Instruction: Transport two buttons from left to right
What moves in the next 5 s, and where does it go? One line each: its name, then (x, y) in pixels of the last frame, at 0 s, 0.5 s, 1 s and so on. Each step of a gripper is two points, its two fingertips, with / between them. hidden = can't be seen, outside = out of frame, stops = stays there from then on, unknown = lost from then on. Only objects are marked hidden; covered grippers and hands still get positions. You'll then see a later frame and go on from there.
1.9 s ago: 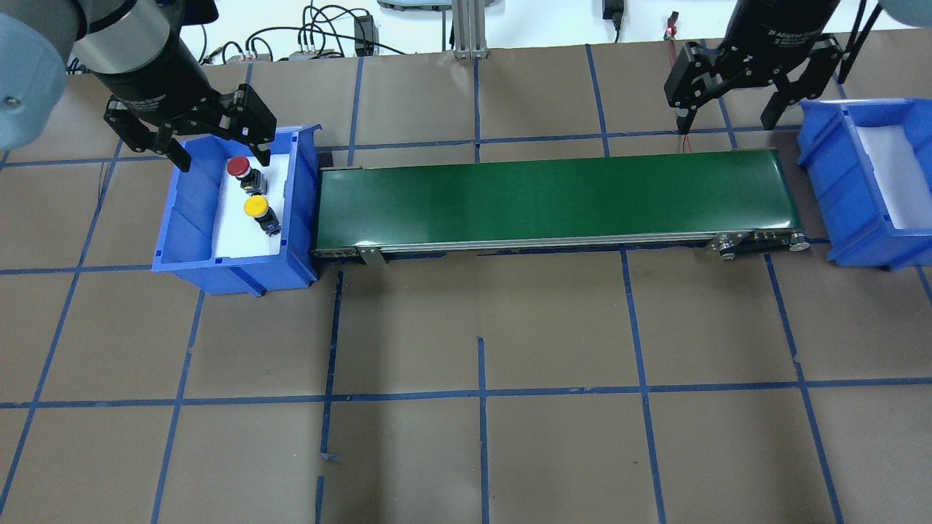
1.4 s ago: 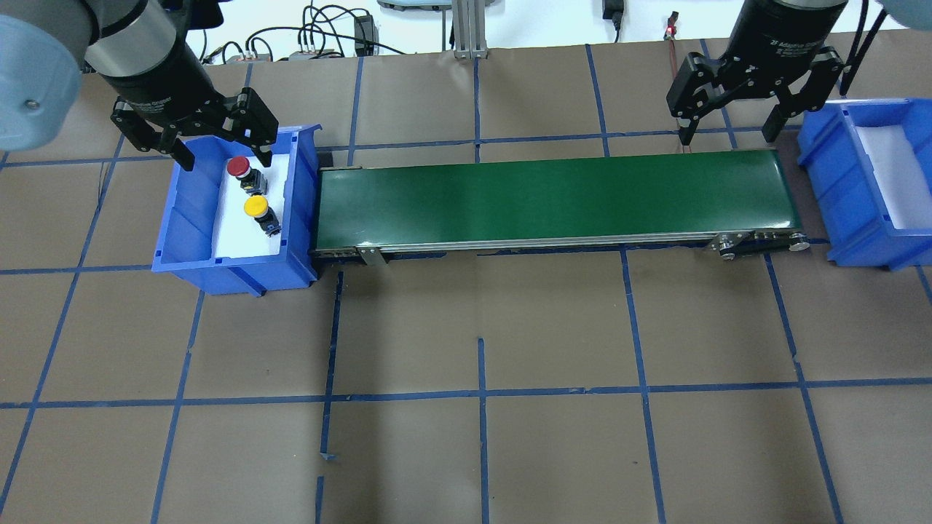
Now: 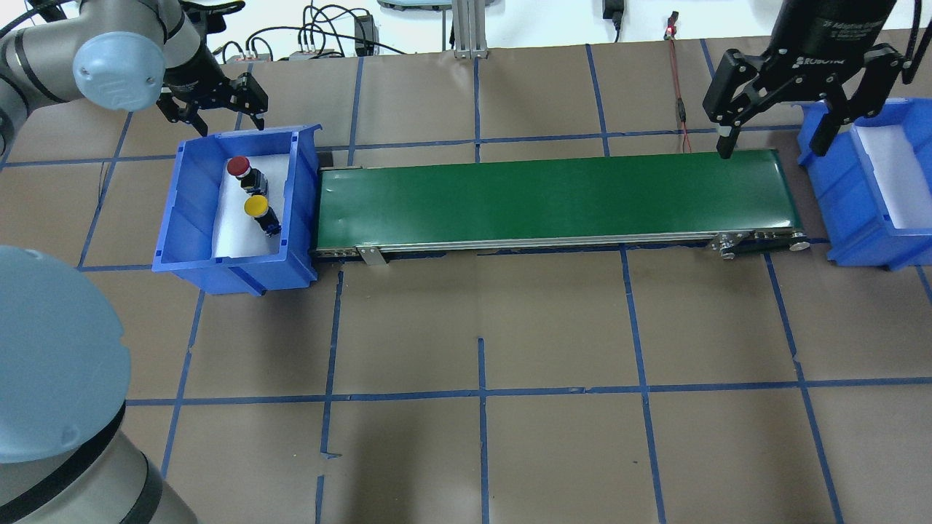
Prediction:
red push button: (246, 176) (246, 176) (246, 176) (246, 176) (233, 153) (246, 136) (303, 144) (353, 172) (379, 188) (391, 188) (399, 186)
robot's left gripper: (206, 130)/(258, 124) (211, 160)/(260, 150) (219, 173)/(265, 161) (236, 177)/(255, 172) (217, 158)/(238, 153) (229, 134)/(252, 131) (290, 135)/(312, 138) (344, 163)/(360, 176) (371, 178)/(378, 196) (379, 176)/(385, 195) (376, 160)/(389, 200)
robot's right gripper: (724, 155)/(811, 153) (742, 158)/(830, 155) (754, 156)/(843, 155) (752, 157)/(841, 156) (752, 165)/(841, 164) (754, 167)/(844, 166) stops

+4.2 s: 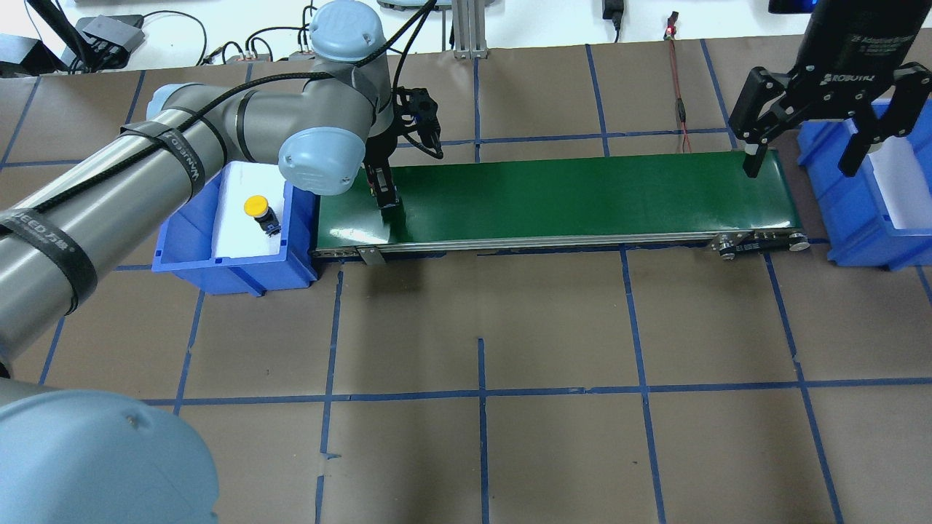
red push button: (386, 189) (394, 187) (403, 185) (410, 185) (419, 185) (427, 184) (437, 183) (445, 183) (452, 183) (463, 182) (472, 182)
yellow push button: (262, 214) (262, 214) (262, 214) (262, 214) (262, 214) (262, 214) (262, 214) (262, 214) (262, 213) (256, 207) (242, 183)
robot's left gripper: (376, 177)/(382, 195) (381, 176)/(387, 196) (366, 150)/(381, 195) (279, 132)/(314, 169) (194, 142)/(246, 161) (191, 185)/(248, 179) (210, 198)/(263, 179) (222, 218)/(272, 195) (235, 220)/(276, 200) (247, 212)/(267, 202) (232, 187)/(252, 178)
robot's right gripper: (752, 174)/(842, 173) (755, 174)/(845, 173) (754, 174)/(844, 173) (755, 173)/(844, 173) (755, 174)/(845, 174) (754, 176)/(844, 176) (755, 180)/(844, 180) (769, 176)/(859, 177) (771, 178)/(862, 179) (772, 193)/(867, 198) (762, 192)/(856, 202)

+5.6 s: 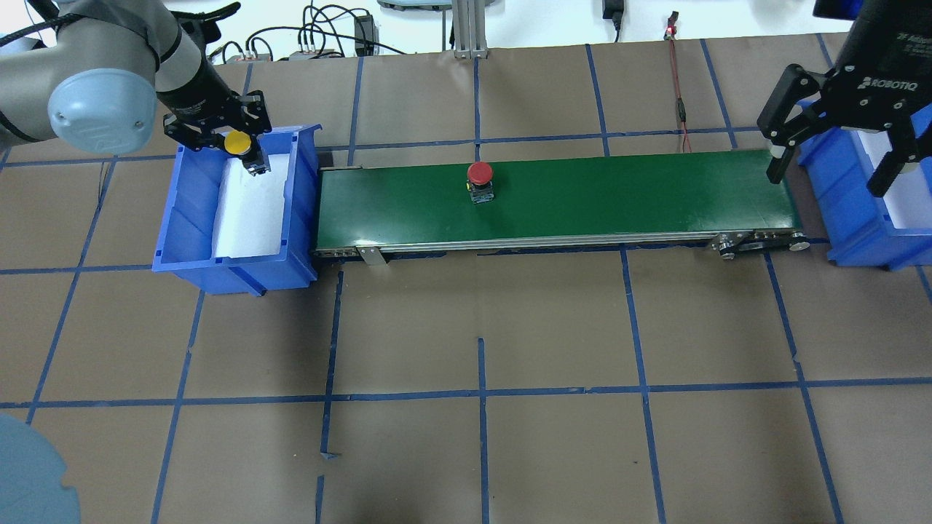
red push button: (481, 182) (489, 182) (497, 181) (506, 181) (515, 180) (524, 180) (534, 179) (543, 179) (549, 179) (557, 178) (567, 178)
yellow push button: (246, 151) (273, 142) (316, 154) (360, 168) (384, 177) (386, 182) (392, 186) (399, 188) (402, 188) (410, 188) (421, 188)
robot's left gripper: (238, 149)/(260, 143) (276, 136)/(298, 137) (350, 156)/(367, 167) (379, 165)/(385, 182) (383, 165)/(385, 183) (384, 170)/(385, 189) (386, 178)/(387, 198) (385, 163)/(390, 208) (347, 144)/(363, 191) (236, 146)/(279, 185) (152, 167)/(233, 175)
robot's right gripper: (775, 182)/(870, 193) (778, 178)/(874, 190) (746, 171)/(839, 177) (690, 165)/(772, 165) (685, 167)/(764, 167) (685, 166)/(765, 165) (688, 155)/(759, 138) (680, 149)/(730, 118) (681, 152)/(697, 105) (685, 168)/(682, 121) (692, 172)/(683, 126)

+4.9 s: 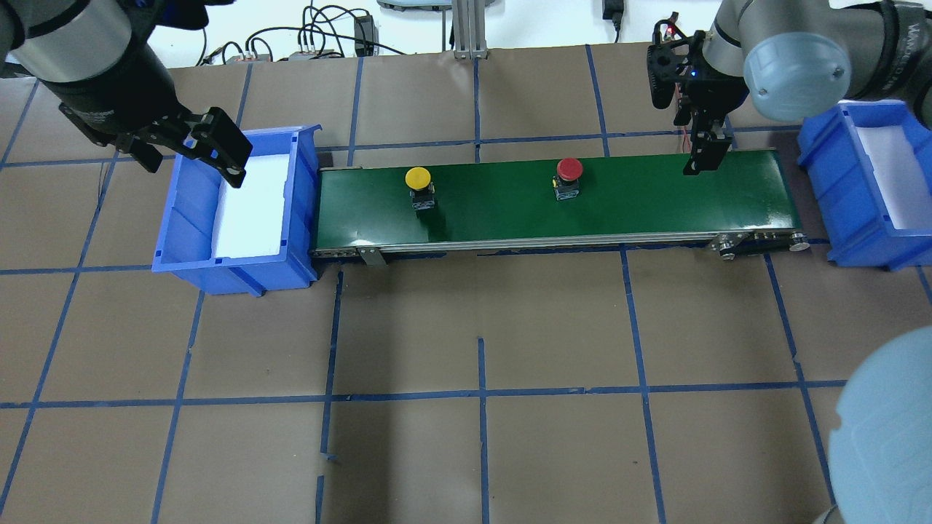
red push button: (566, 178) (571, 178) (582, 178) (590, 178) (602, 176) (611, 176) (620, 176) (628, 176) (636, 175) (643, 175) (652, 175)
yellow push button: (421, 188) (424, 188) (433, 186) (442, 186) (454, 186) (463, 186) (472, 186) (481, 185) (489, 185) (496, 185) (503, 184)
robot's left gripper: (162, 163)/(238, 178) (168, 181)/(247, 177) (172, 170)/(248, 163) (166, 177)/(244, 169) (168, 188)/(245, 175) (164, 189)/(243, 176) stops
robot's right gripper: (689, 171)/(681, 126) (700, 179)/(691, 134) (694, 194)/(686, 147) (693, 194)/(685, 145) (690, 201)/(681, 153) stops

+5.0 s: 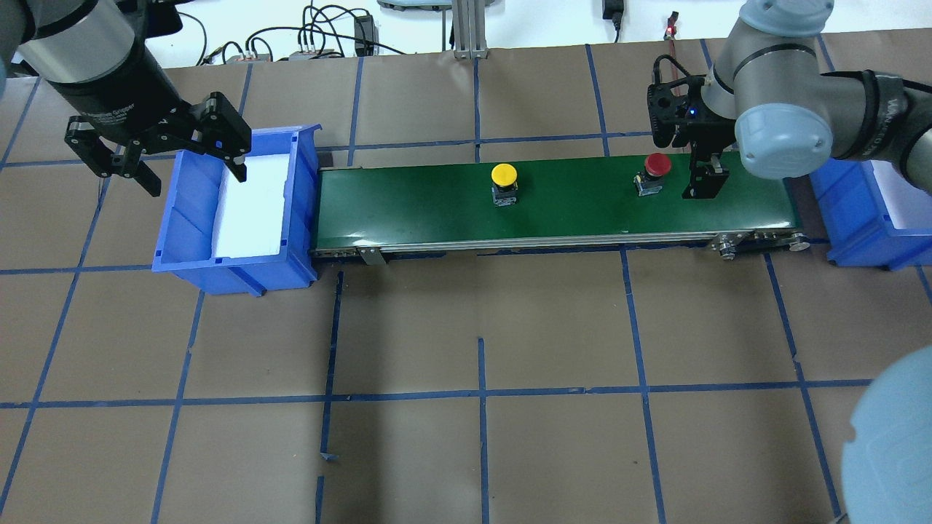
red push button: (652, 175) (660, 174) (672, 173) (680, 173) (697, 165) (742, 134) (870, 125) (923, 162) (915, 179) stops
yellow push button: (504, 183) (512, 183) (523, 183) (532, 183) (540, 182) (545, 182) (555, 181) (565, 180) (573, 180) (582, 180) (589, 180)
robot's right gripper: (689, 195)/(677, 149) (689, 196)/(675, 149) (688, 196)/(674, 152) (685, 191)/(676, 162) (693, 175)/(688, 157) (782, 132)/(778, 113) (910, 130)/(905, 109) outside/(929, 154) (923, 186)/(917, 168) (917, 191)/(909, 169) outside/(925, 133)

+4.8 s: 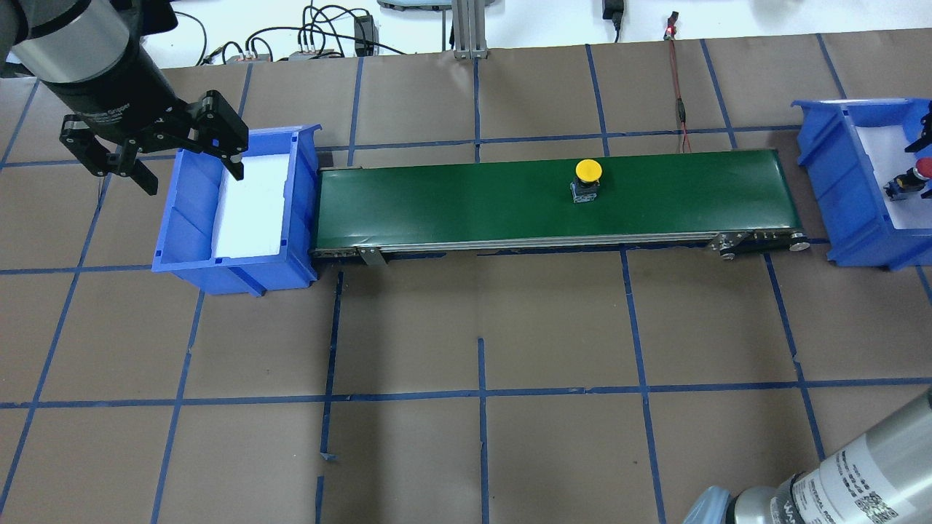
yellow push button: (585, 180) (593, 180) (602, 180) (610, 179) (618, 179) (626, 179) (633, 179) (641, 178) (649, 178) (654, 178) (664, 177)
robot's right gripper: (927, 191)/(914, 153) outside/(921, 114) (850, 124)/(828, 77) (747, 127)/(728, 82) (703, 155)/(685, 110) (692, 177)/(677, 130) (689, 188)/(679, 141) (691, 201)/(681, 155) stops

